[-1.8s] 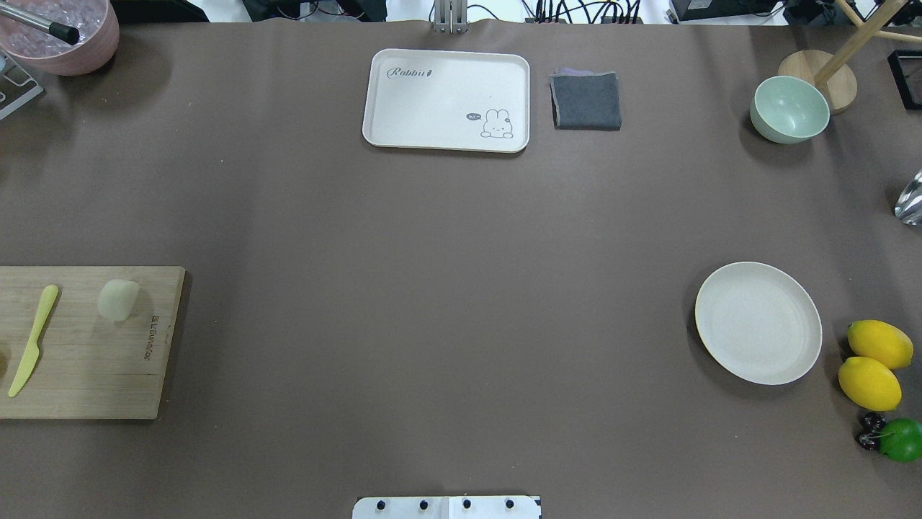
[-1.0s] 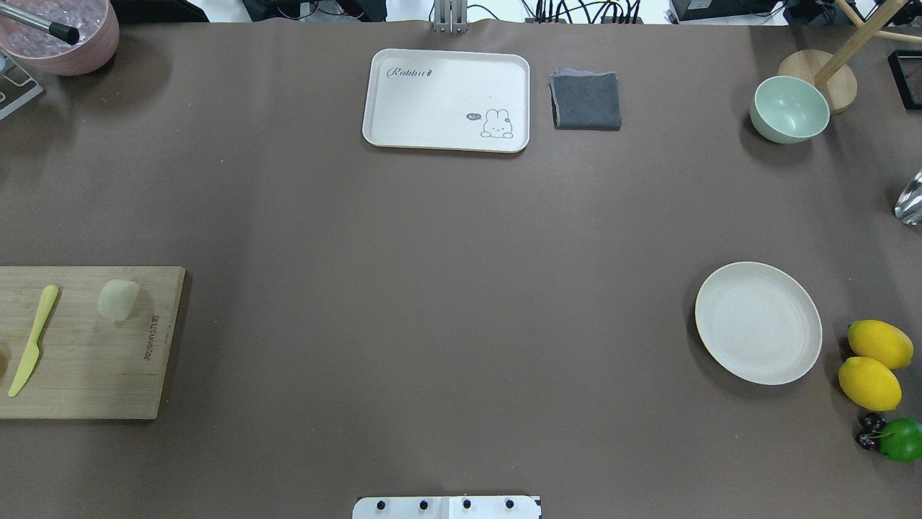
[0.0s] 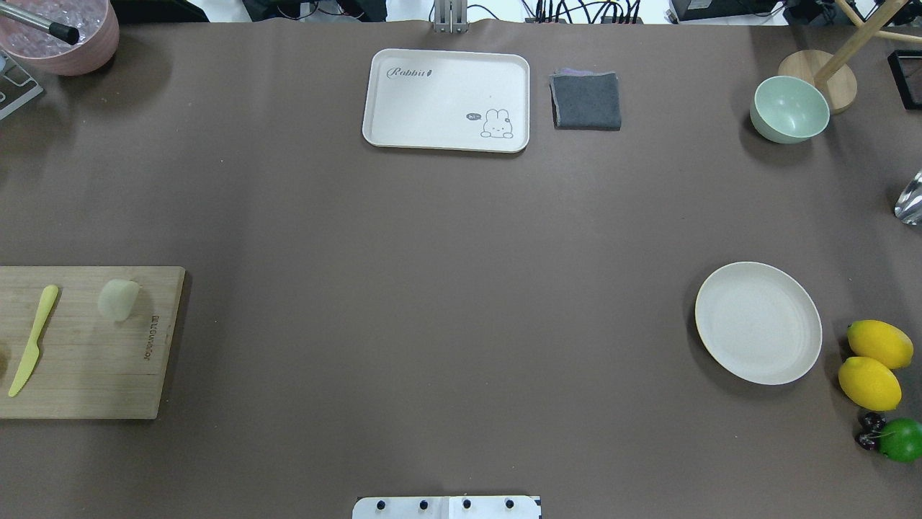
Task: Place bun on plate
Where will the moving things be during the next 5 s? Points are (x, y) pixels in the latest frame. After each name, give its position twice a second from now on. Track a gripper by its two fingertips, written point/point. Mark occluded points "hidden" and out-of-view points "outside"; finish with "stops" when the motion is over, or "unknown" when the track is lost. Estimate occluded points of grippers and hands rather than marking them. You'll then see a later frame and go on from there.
round white plate: (758, 323) (758, 323) (758, 323) (758, 323) (758, 323) (759, 322) (746, 313) (676, 303) (557, 296) (461, 294) (447, 306)
robot's left gripper: outside outside outside outside outside outside outside outside outside outside/(40, 284) (67, 291)/(113, 303)
robot's right gripper: outside outside outside (850, 253)/(890, 245) (809, 280)/(845, 269) (796, 292)/(813, 286) (794, 293)/(798, 292) (741, 270)/(743, 270) (600, 264)/(602, 264) (510, 304)/(512, 304) (502, 313)/(504, 313)

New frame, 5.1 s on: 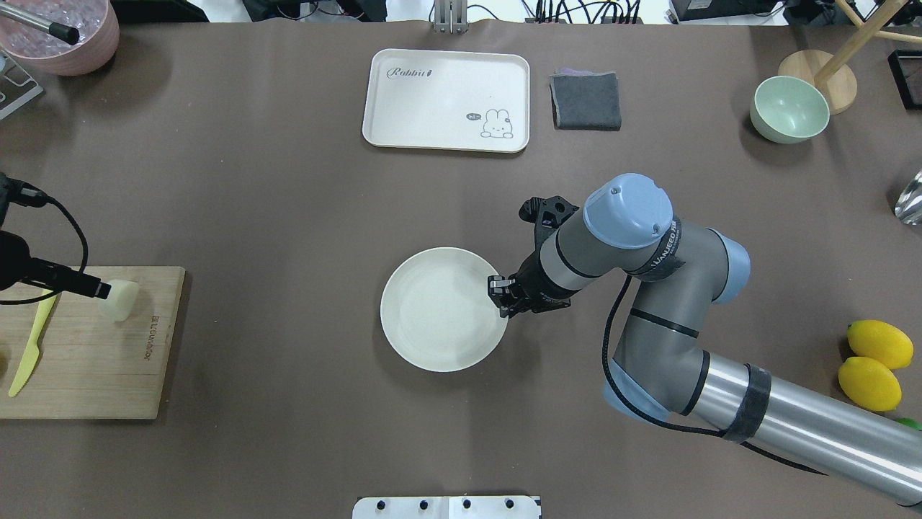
pale steamed bun: (118, 300) (118, 300) (120, 299) (128, 297) (139, 293) (262, 271) (406, 293) (438, 296) (446, 301) stops
robot's left gripper: (77, 292)/(123, 304) (99, 290)/(144, 303) (108, 301)/(146, 313) (115, 311)/(136, 317) (142, 298)/(157, 303) (264, 270)/(280, 272) (393, 300)/(411, 300) (430, 302)/(448, 301) (438, 308)/(458, 308) (428, 303)/(467, 302) (308, 244)/(364, 249)
robot's right gripper: (503, 313)/(505, 313) (505, 311)/(508, 311) (496, 292)/(528, 299) (489, 282)/(539, 294) (490, 275)/(540, 287) (527, 237)/(576, 251) (625, 212)/(673, 221) (691, 216)/(738, 219) (717, 208)/(763, 212) (744, 200)/(789, 203) (769, 194)/(815, 196)

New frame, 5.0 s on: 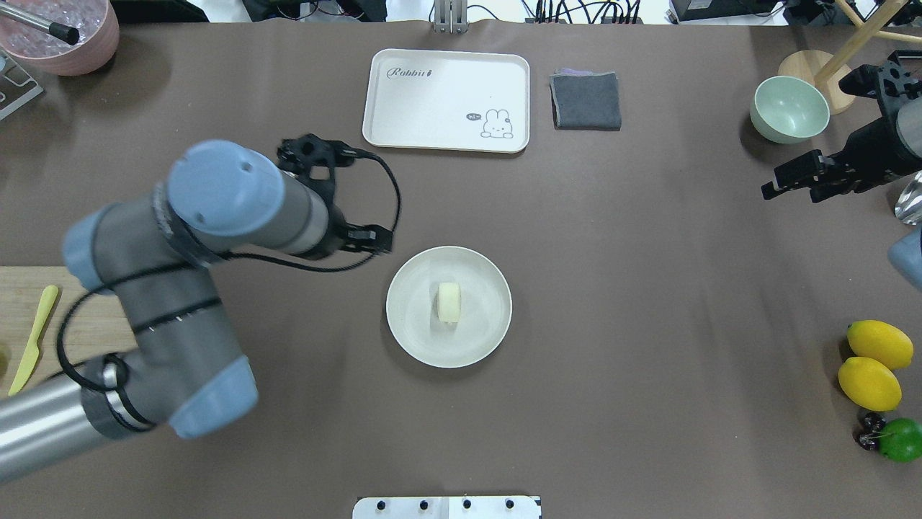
robot's left gripper: (324, 253)/(380, 255) (61, 170)/(110, 189) outside outside outside outside outside outside outside stops
robot's right gripper: (765, 195)/(810, 197) (854, 195)/(901, 190) (908, 212)/outside outside outside outside outside outside outside outside outside

